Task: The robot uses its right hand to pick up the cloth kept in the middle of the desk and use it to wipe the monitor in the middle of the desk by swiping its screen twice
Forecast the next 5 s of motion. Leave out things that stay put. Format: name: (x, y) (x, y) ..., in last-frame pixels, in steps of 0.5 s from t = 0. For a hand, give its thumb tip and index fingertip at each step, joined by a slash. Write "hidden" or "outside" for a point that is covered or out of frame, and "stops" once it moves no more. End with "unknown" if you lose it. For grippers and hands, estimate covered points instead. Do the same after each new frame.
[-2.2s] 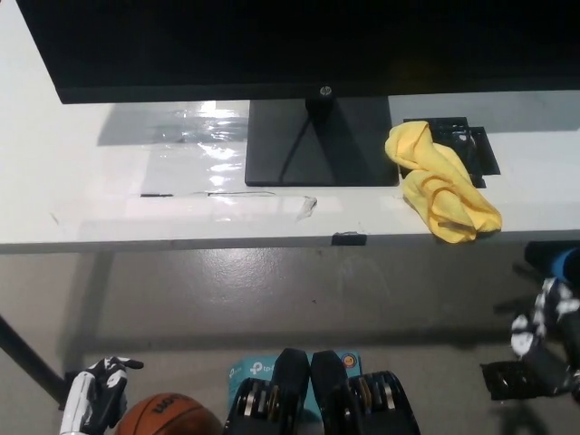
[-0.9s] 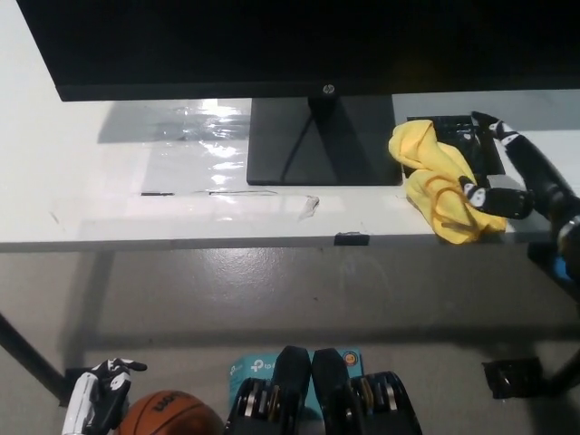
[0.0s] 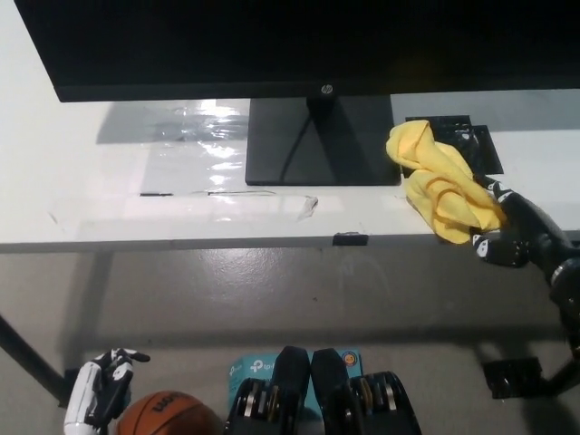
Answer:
yellow cloth: (442, 184) (434, 182) (428, 176) (434, 173) (448, 174) (479, 162) (546, 96) (548, 4) (460, 1) (367, 3) (325, 1)
left hand: (149, 358)/(132, 352) (150, 348)/(135, 341) (151, 348)/(135, 342) (154, 349)/(138, 342) (158, 351)/(143, 344) (159, 355)/(144, 348) (158, 361)/(143, 354) (157, 367)/(142, 359) (158, 373)/(143, 366) (158, 383)/(143, 376) (160, 384)/(145, 377)
right hand: (473, 229)/(476, 178) (458, 228)/(463, 173) (453, 223)/(457, 169) (461, 214)/(458, 169) (466, 211)/(471, 174) (489, 198)/(511, 163) (554, 123)/(578, 97) (556, 5)/(575, 0) (462, 0)/(504, 0) (370, 0)/(413, 0) (330, 0)/(368, 0)

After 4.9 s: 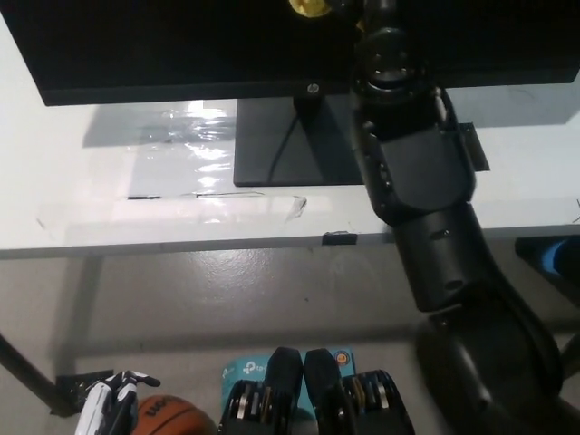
yellow cloth: (324, 1) (326, 1) (481, 31) (527, 14) (457, 6) (364, 19) (320, 28) (377, 35) (495, 90) (485, 130) (429, 135)
left hand: (159, 383)/(145, 376) (161, 389)/(147, 382) (158, 397)/(143, 390) (161, 401)/(145, 392) (162, 401)/(145, 392) (161, 399)/(147, 391) (163, 401)/(148, 393) (163, 404)/(148, 395) (161, 402)/(146, 393) (159, 396)/(145, 389) (158, 392)/(143, 385)
right hand: (329, 0)/(367, 0) (333, 0)/(370, 0) (483, 42)/(539, 22) (527, 10)/(574, 0) (455, 0)/(503, 0) (363, 15)/(411, 3) (322, 29)/(370, 4) (380, 40)/(432, 16) (500, 110)/(551, 72) (498, 139)/(526, 105) (449, 131)/(451, 107)

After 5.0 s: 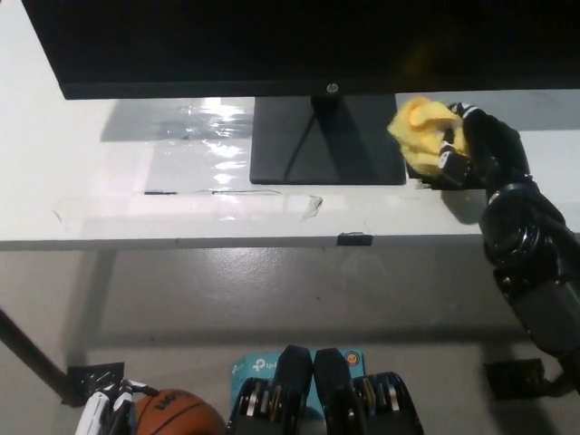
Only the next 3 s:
yellow cloth: (429, 135) (420, 148) (426, 160) stops
right hand: (449, 131)/(451, 107) (444, 158)/(444, 105) (474, 165)/(469, 106) outside (556, 344)/(576, 331) (550, 351)/(574, 337) (539, 359)/(569, 340)

